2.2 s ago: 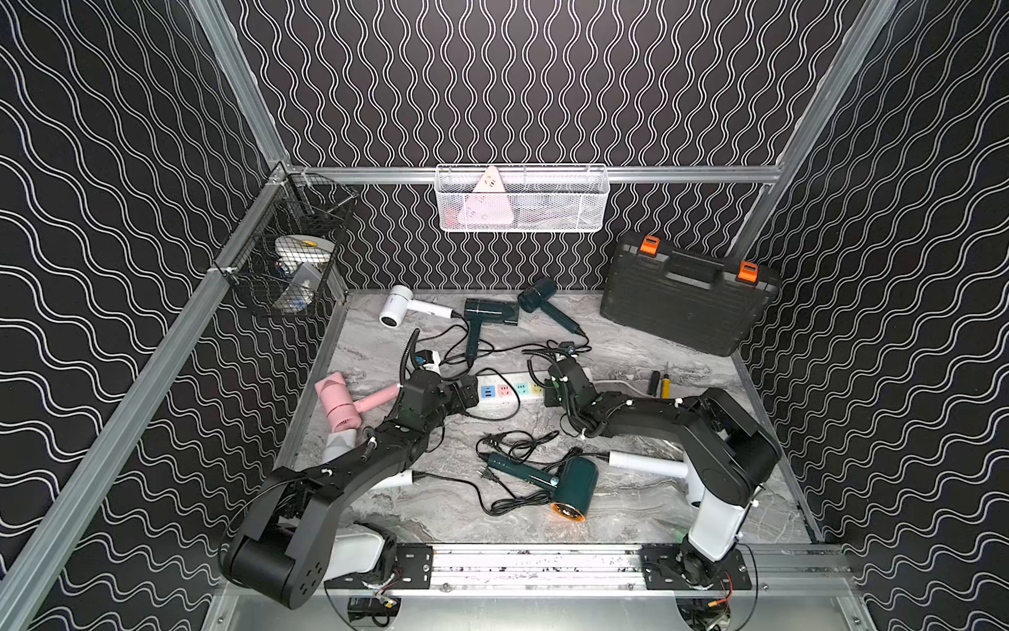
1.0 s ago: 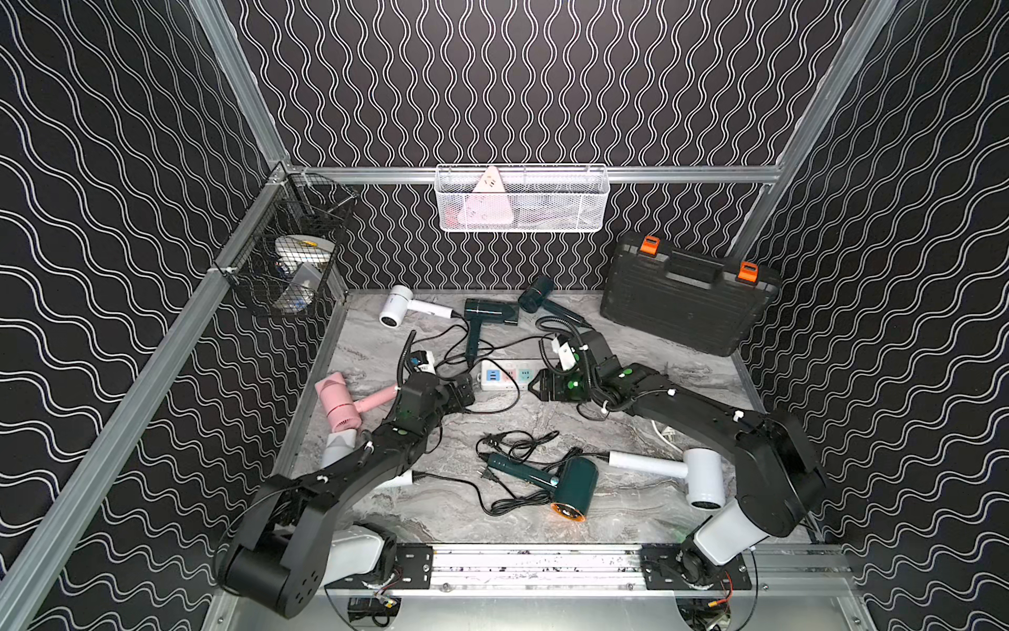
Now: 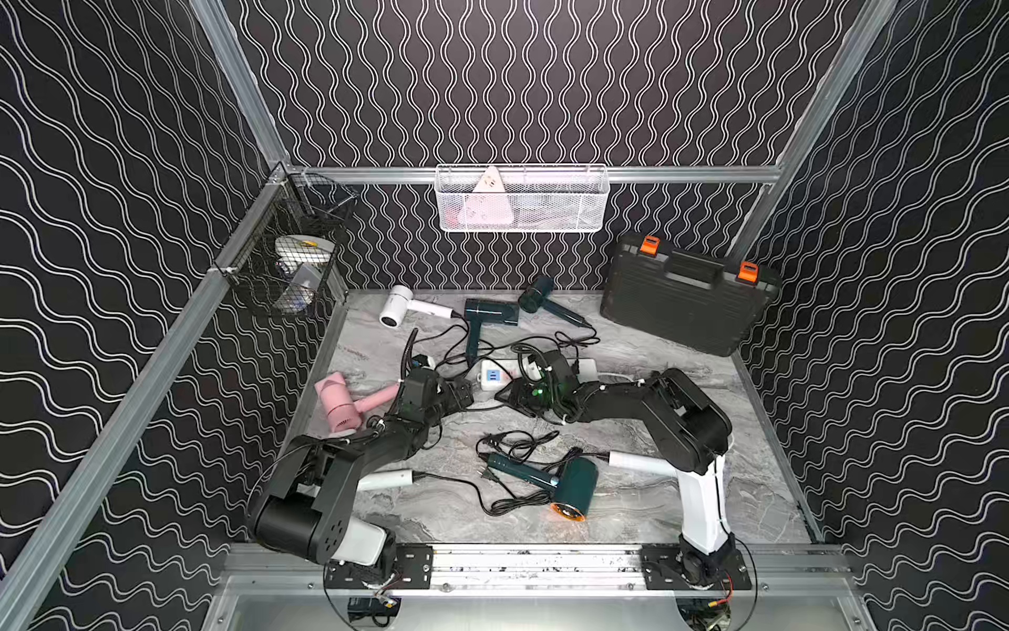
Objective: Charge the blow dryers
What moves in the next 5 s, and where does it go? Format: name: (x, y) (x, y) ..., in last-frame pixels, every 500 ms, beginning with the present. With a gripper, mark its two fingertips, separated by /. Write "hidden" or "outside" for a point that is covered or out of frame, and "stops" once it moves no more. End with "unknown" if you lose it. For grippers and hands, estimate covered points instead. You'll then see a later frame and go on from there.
robot's left gripper: (439, 396)/(470, 383) (439, 392)/(470, 379) (448, 388)/(478, 378) (490, 381)/(516, 385) (517, 388)/(526, 390) (521, 390)/(523, 391) (510, 385)/(512, 386) (508, 384)/(510, 385) (508, 384)/(510, 385) (508, 385)/(510, 385) (483, 376)/(516, 382)
robot's right gripper: (497, 399)/(508, 406) (506, 398)/(507, 399) (515, 360)/(516, 361) (526, 356)/(528, 356) (524, 361)/(526, 361) (516, 364)/(517, 364) (523, 379)/(538, 381) (508, 409)/(522, 407) (502, 411)/(514, 409) (503, 409)/(506, 408) (518, 395)/(523, 394)

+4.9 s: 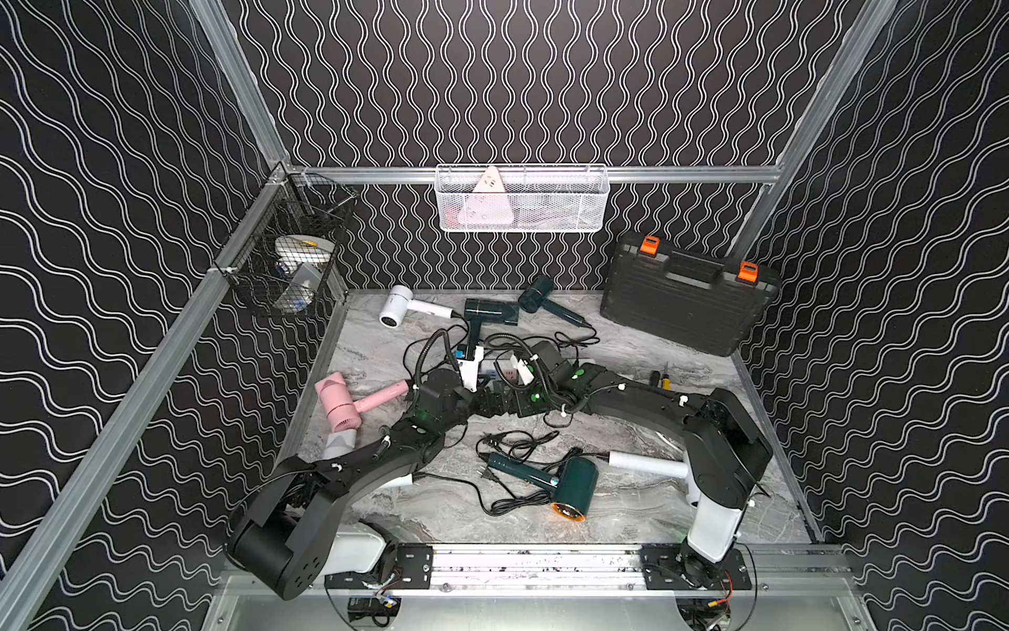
black plug: (509, 404) (542, 369) (539, 368) (538, 368) (538, 375) stops
robot's left gripper: (491, 378)/(517, 383) (456, 380)/(491, 377) (452, 382)/(485, 376) (451, 381)/(485, 376) (450, 381)/(484, 376) (448, 381)/(482, 375) (441, 378)/(476, 373) (432, 384)/(469, 378) (406, 401)/(440, 387) (398, 402)/(419, 392) (398, 397)/(415, 388)
robot's right gripper: (512, 404)/(516, 403) (541, 367)/(546, 367) (541, 363)/(546, 363) (539, 364)/(544, 363) (539, 371)/(544, 371) (539, 374)/(549, 374) (529, 372)/(558, 369) (545, 414)/(579, 409) (556, 399)/(589, 400) stops

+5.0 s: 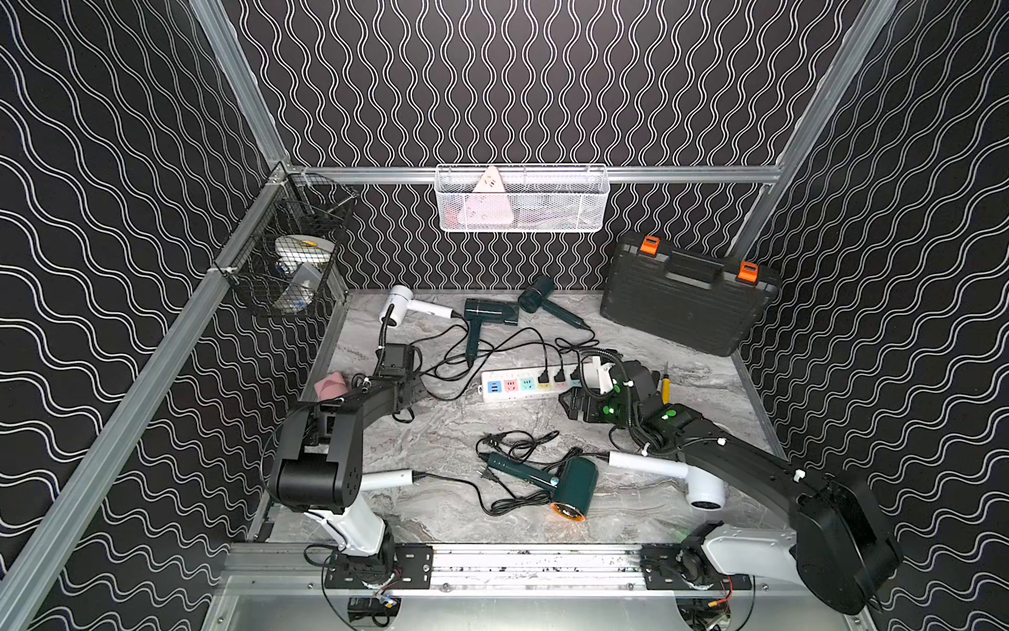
black plug: hidden hidden hidden hidden (490, 404) (511, 414) (520, 418) (522, 412) (522, 402) (521, 384) (519, 386)
robot's left gripper: (398, 397)/(415, 388) (398, 395)/(411, 388) (410, 393)/(421, 389) (431, 379)/(442, 375) (469, 380)/(480, 380) (508, 396)/(519, 401) (514, 403)/(525, 408) (514, 401)/(528, 408) (486, 392)/(520, 401) (503, 400)/(517, 402) (511, 398)/(517, 400)
robot's right gripper: (560, 398)/(593, 399) (559, 397)/(592, 399) (558, 396)/(592, 399) (555, 391)/(589, 394) (546, 373)/(576, 378) (540, 363)/(560, 370) (523, 380)/(537, 386) (519, 398)/(521, 399) (523, 386)/(525, 387) (520, 375)/(522, 376) (517, 379)/(518, 380)

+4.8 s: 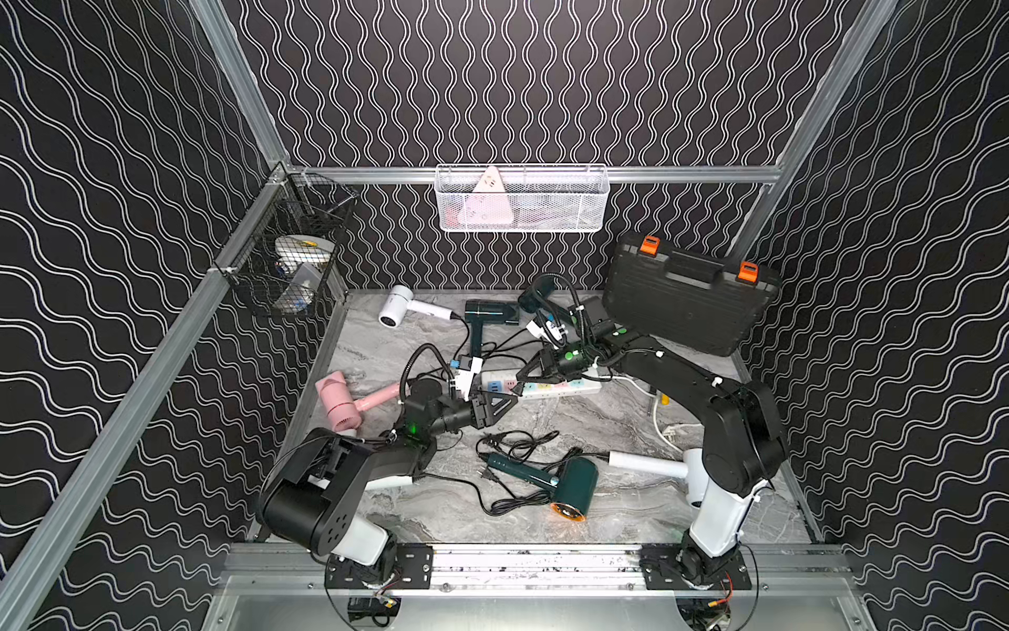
robot's left gripper: (509, 398)/(517, 399) (515, 400)/(517, 400) (513, 397)/(514, 398) (519, 402)/(521, 402) (521, 409)/(523, 411) (521, 409)/(523, 410) (506, 403)/(529, 415) (465, 385)/(497, 382) (445, 390)/(479, 383) stops

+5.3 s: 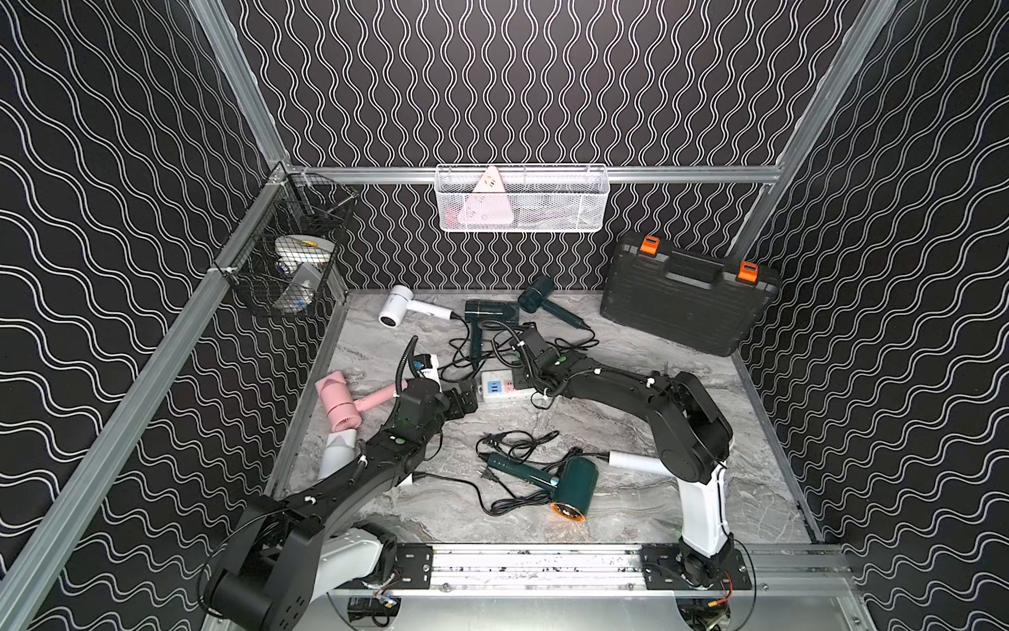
robot's left gripper: (440, 389)/(475, 382) (440, 389)/(474, 382) (439, 389)/(474, 382) (439, 389)/(474, 382) (438, 389)/(473, 382) (438, 389)/(473, 382) (436, 389)/(471, 382) (436, 388)/(471, 381) (434, 388)/(469, 380) (420, 387)/(456, 376) (420, 396)/(456, 383)
robot's right gripper: (523, 371)/(528, 370) (523, 371)/(528, 370) (523, 371)/(528, 370) (530, 368)/(535, 367) (524, 371)/(529, 370) (525, 374)/(530, 373) (526, 382)/(531, 381) (527, 381)/(532, 381) (520, 381)/(544, 379) (552, 397)/(589, 393) (570, 409)/(607, 410)

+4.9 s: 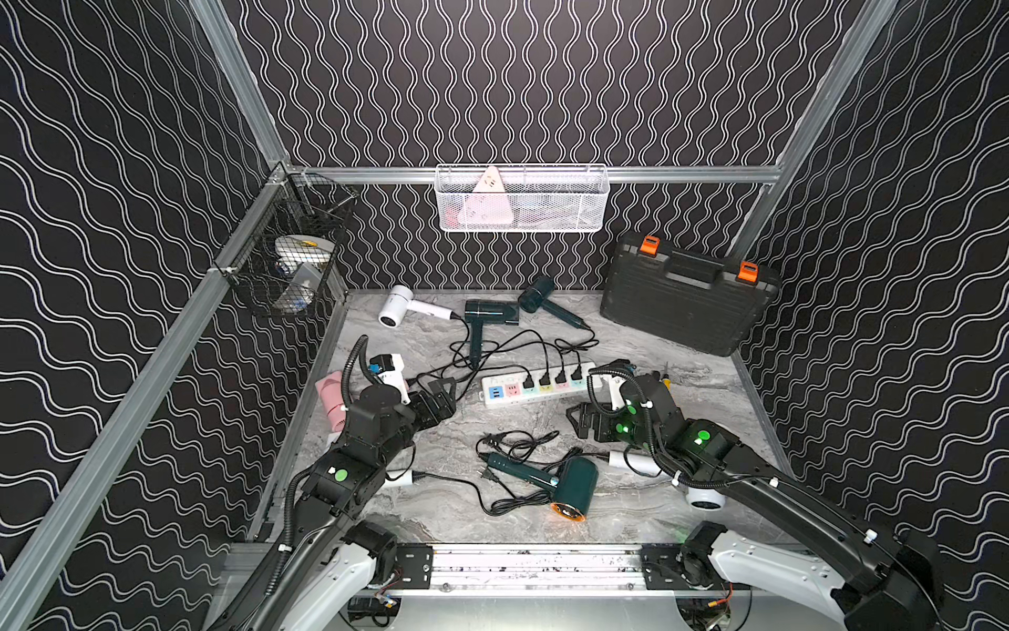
black plug: (549, 437) (549, 437) (549, 437) (549, 437) (545, 437) (539, 423) (534, 400) (529, 392) stops
robot's left gripper: (419, 394)/(454, 381) (418, 399)/(454, 385) (440, 409)/(475, 401) (449, 403)/(483, 400) (451, 402)/(484, 400) (452, 402)/(485, 400) (460, 401)/(490, 401) (472, 402)/(502, 405) (479, 407)/(506, 411) (493, 407)/(510, 409) (498, 406)/(510, 408)
robot's right gripper: (567, 412)/(604, 412) (591, 393)/(626, 405) (576, 411)/(603, 418) (548, 425)/(569, 428) (534, 433)/(553, 435) (537, 416)/(540, 417) (534, 382)/(536, 382) (527, 374)/(529, 374) (523, 374)/(524, 373) stops

